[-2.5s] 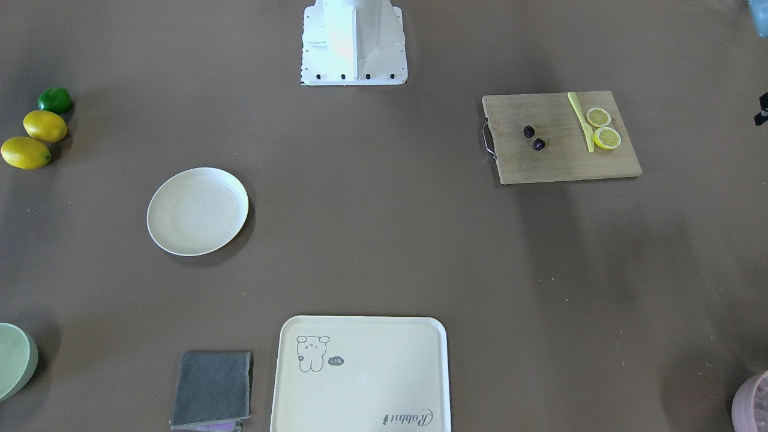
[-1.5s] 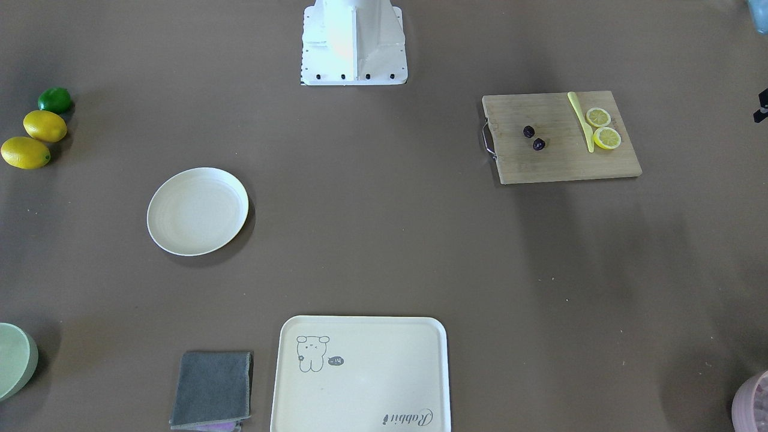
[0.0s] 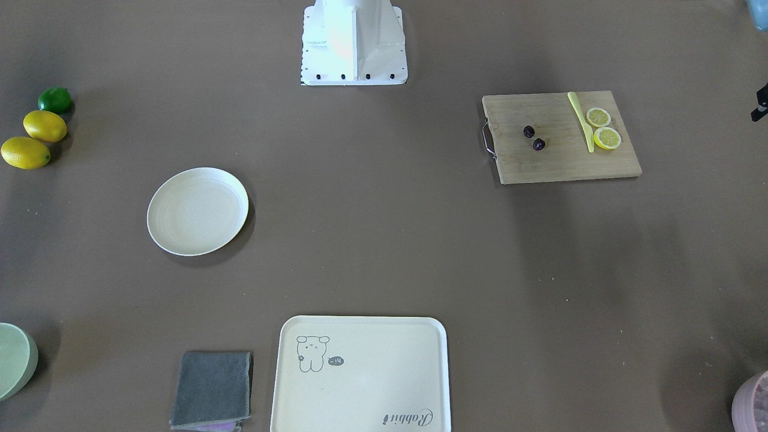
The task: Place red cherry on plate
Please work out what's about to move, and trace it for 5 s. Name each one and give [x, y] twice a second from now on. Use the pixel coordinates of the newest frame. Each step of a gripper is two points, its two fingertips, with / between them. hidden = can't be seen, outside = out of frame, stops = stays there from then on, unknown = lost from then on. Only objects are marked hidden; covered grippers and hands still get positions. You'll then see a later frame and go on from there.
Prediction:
round cream plate: [198, 211] [198, 211] [198, 211] [198, 211] [198, 211] [198, 211] [199, 211] [201, 211] [206, 210] [264, 186] [322, 161]
robot's left gripper: outside/[755, 119] outside/[753, 117] outside/[751, 115] outside/[751, 118] outside/[751, 118] outside/[751, 117] outside/[751, 116] outside/[752, 116] outside/[752, 115] outside/[744, 113] [713, 113]/[677, 111]
robot's right gripper: outside outside outside [68, 164]/[26, 183] [144, 183]/[108, 200] [157, 193]/[125, 207] [164, 204]/[128, 218] [162, 217]/[142, 223] [157, 220]/[156, 221] [206, 196]/[204, 197] [287, 162]/[286, 162]

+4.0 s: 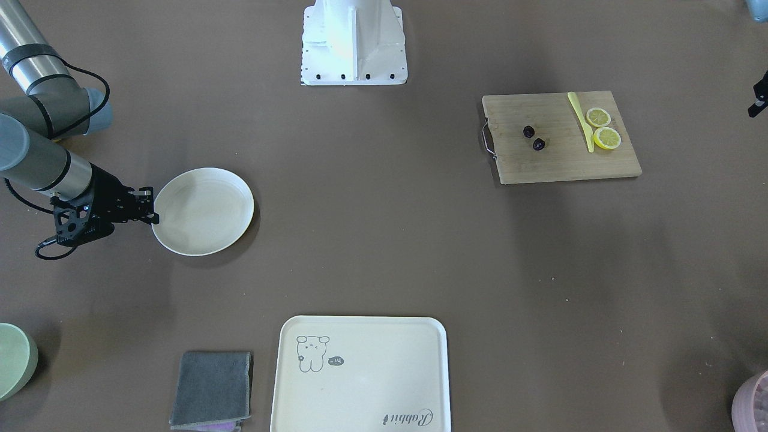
round cream plate: [203, 211] [261, 187] [320, 163] [350, 151] [355, 150] stops
pair of dark red cherries: [534, 138] [534, 138] [534, 138] [534, 138] [534, 138] [534, 138] [534, 138] [534, 138] [522, 137] [487, 133] [444, 132]
robot's left gripper: outside/[752, 115] outside/[745, 114] [718, 113]/[681, 111] [624, 116]/[590, 117] [589, 124]/[554, 124] [574, 137]/[542, 137] [563, 139]/[534, 139] [553, 141]/[530, 141] [540, 143]/[532, 143] [511, 135]/[506, 134] [420, 131]/[416, 131]
robot's right gripper: [157, 220]/[155, 221] [202, 198]/[200, 199] [284, 163]/[283, 163] [307, 153]/[306, 154] [313, 151]/[312, 151] [317, 149]/[314, 150] [305, 159]/[280, 164] [268, 168]/[232, 174] [242, 164]/[206, 171] [216, 168]/[179, 175] [127, 171]/[89, 182]

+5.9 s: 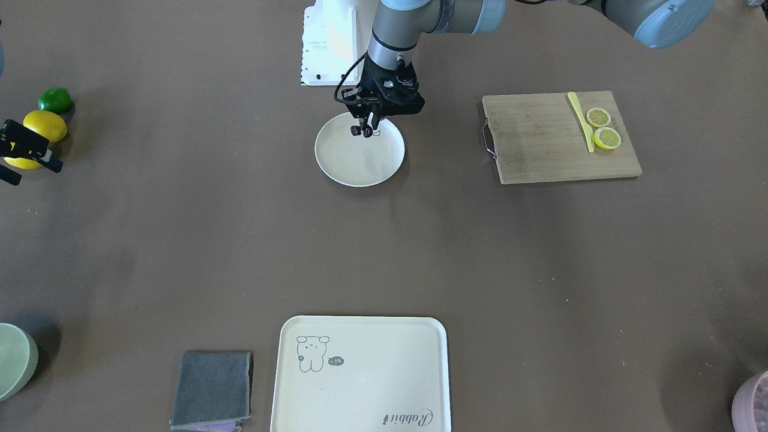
pair of dark red cherries: [361, 131] [366, 156] stops
robot's left gripper: [371, 129]/[364, 129] [418, 137]/[380, 140] [531, 157]/[486, 156] [683, 162]/[631, 153] outside/[722, 144] outside/[766, 140] outside outside outside outside outside
robot's right gripper: [60, 169]/[21, 182] [51, 168]/[12, 181] [3, 175]/outside outside outside outside outside outside outside stops

